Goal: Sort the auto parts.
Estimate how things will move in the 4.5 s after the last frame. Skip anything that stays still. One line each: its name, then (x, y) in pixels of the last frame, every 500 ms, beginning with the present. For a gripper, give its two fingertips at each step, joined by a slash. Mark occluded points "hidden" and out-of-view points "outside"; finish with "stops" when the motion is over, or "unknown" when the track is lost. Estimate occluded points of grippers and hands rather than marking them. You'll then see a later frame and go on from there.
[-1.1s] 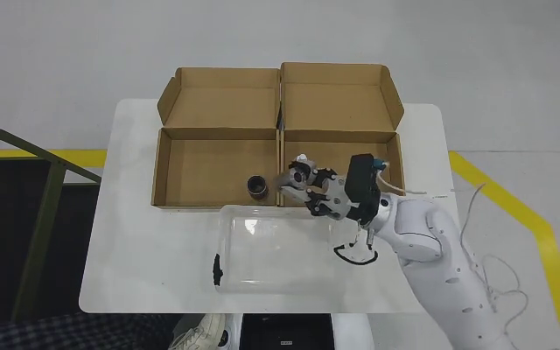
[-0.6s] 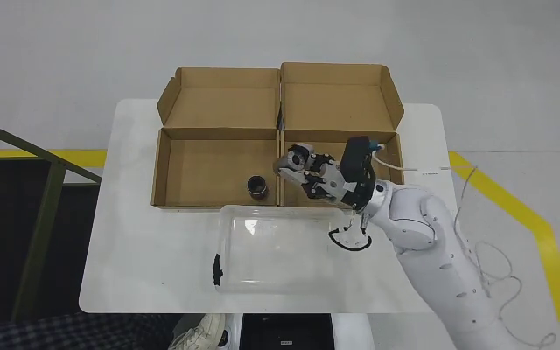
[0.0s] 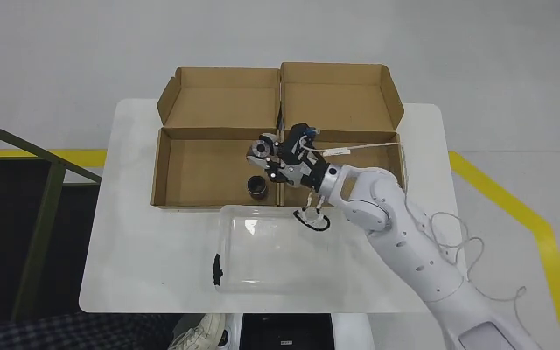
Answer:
silver metal sleeve: (261, 150) (254, 149) hidden hidden hidden hidden (255, 161) stops
robot's right gripper: (249, 155)/(258, 142) (244, 151)/(253, 140) (246, 155)/(255, 145) (247, 159)/(257, 148) (240, 161)/(254, 144) (233, 166)/(259, 134) (280, 165)/(319, 129) (333, 178)/(387, 143) (369, 193)/(426, 168) (392, 209)/(451, 189)

